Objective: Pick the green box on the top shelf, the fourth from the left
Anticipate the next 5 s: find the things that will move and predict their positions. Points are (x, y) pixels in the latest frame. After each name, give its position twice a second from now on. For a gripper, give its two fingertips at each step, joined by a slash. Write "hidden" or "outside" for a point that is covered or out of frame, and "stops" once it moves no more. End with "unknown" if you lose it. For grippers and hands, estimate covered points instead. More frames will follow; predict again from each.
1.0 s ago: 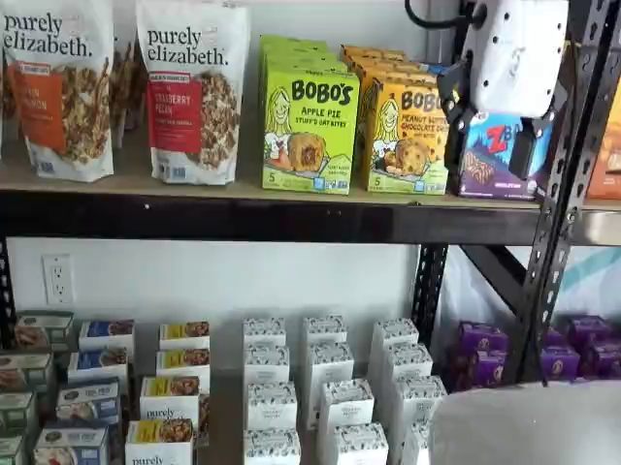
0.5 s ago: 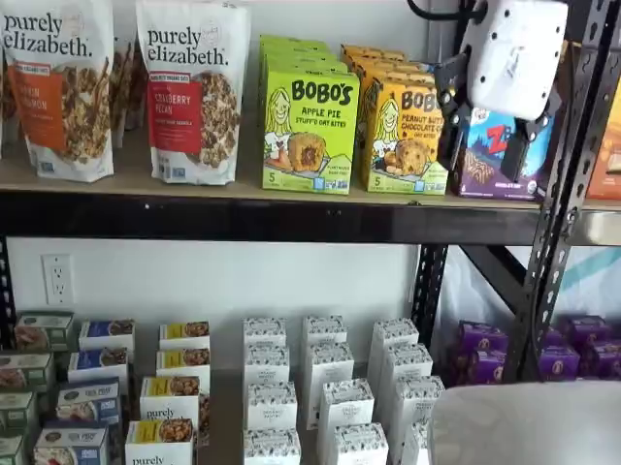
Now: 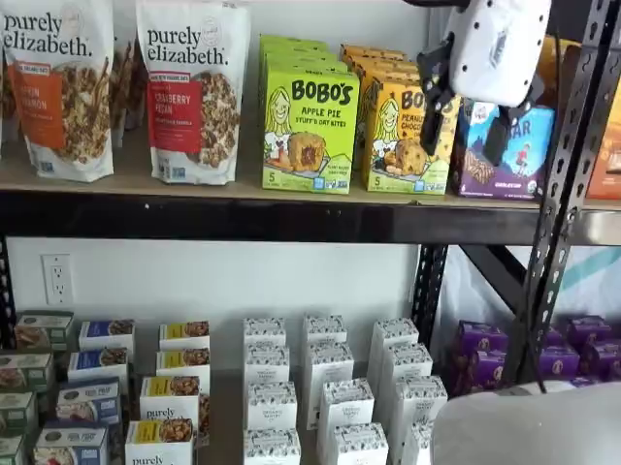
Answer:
white robot gripper with black fingers: (428, 153)/(492, 164) (402, 136)/(465, 150) (380, 124)/(441, 138) (363, 110)/(423, 124) (345, 95)/(404, 108) (327, 80)/(385, 92) (319, 75)/(377, 89) (315, 77)/(373, 90) (312, 80)/(370, 92) (309, 83)/(367, 94) (309, 84)/(367, 96)

